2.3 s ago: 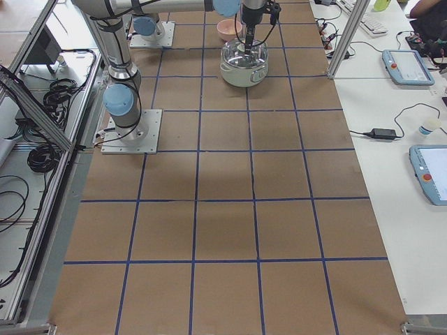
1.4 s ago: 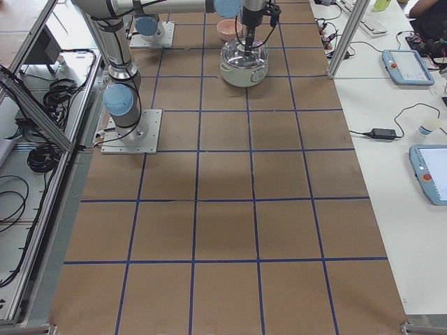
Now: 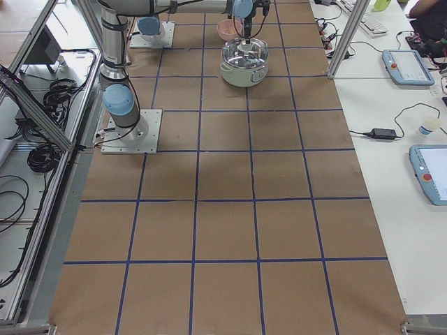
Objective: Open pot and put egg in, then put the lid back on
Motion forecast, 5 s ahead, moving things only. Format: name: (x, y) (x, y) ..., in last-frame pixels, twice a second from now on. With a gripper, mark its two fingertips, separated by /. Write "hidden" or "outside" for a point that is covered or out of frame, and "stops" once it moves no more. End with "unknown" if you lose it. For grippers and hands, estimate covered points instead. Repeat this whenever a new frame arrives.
glass pot lid: (244, 53) (245, 52) (245, 51) (246, 51) (249, 52) (247, 58) (246, 61) (246, 62) stops
robot's left gripper: (237, 10)/(229, 17) (236, 15)/(226, 21) (233, 21)/(222, 27) (233, 25)/(222, 30) (235, 26)/(223, 30) (237, 28)/(225, 31) (237, 30)/(225, 32) (236, 32)/(225, 34) (234, 33)/(228, 35) (235, 32)/(228, 33) (237, 26)/(230, 28)
robot's right gripper: (248, 32)/(247, 43) (245, 37)/(244, 48) (245, 41)/(244, 47) (248, 36)/(248, 42) (252, 34)/(251, 41) (247, 48)/(247, 55) (249, 49)/(248, 57) stops

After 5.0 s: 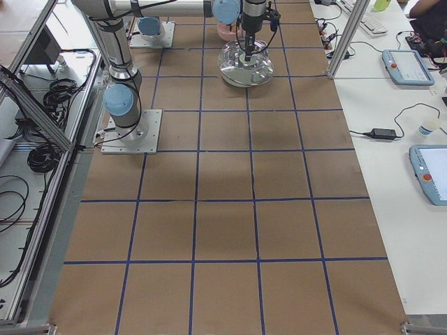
glass pot lid: (245, 65) (245, 66) (245, 67) (244, 69) (244, 70) (245, 70) (245, 71) (246, 71) (246, 71) (247, 69) (252, 57)
robot's left gripper: (237, 26)/(230, 28) (241, 17)/(235, 20) (247, 19)/(242, 23) (248, 27)/(245, 32) (250, 31)/(247, 37) (251, 37)/(248, 44) (251, 41)/(248, 47) (251, 39)/(246, 48) (255, 23)/(250, 35) outside/(245, 4) outside
robot's right gripper: (247, 52)/(247, 60) (247, 53)/(247, 60) (247, 53)/(247, 61) (246, 55)/(247, 62) (246, 56)/(247, 63) (247, 57)/(247, 64) (247, 58)/(247, 65) (247, 58)/(248, 65) (247, 58)/(248, 65) (248, 57)/(248, 64) (253, 46)/(254, 53)

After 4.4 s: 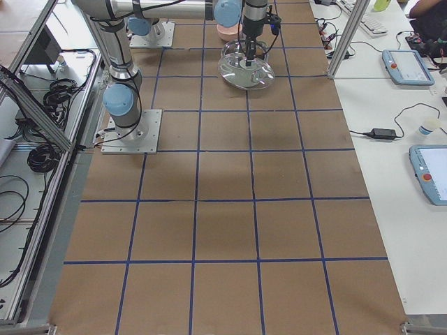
glass pot lid: (247, 71) (251, 59) (251, 51) (248, 46) (247, 45) (245, 48) (245, 50) stops
robot's left gripper: outside/(247, 8) outside outside stops
robot's right gripper: (248, 58)/(248, 65) (252, 49)/(253, 56) (251, 34)/(251, 40) (247, 30)/(248, 36) (246, 34)/(246, 40) (244, 36)/(245, 42) stops

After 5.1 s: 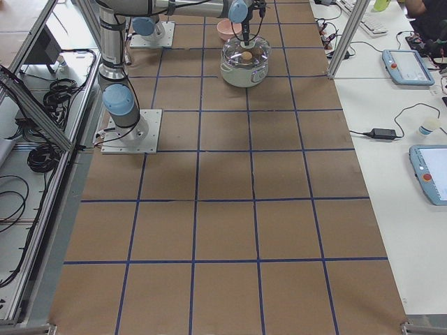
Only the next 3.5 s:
robot's right gripper: (247, 38)/(247, 44) (247, 37)/(247, 44) (247, 36)/(247, 44) (254, 36)/(253, 45) (259, 35)/(257, 47) (255, 45)/(254, 58) (250, 46)/(250, 60) (249, 44)/(250, 59)

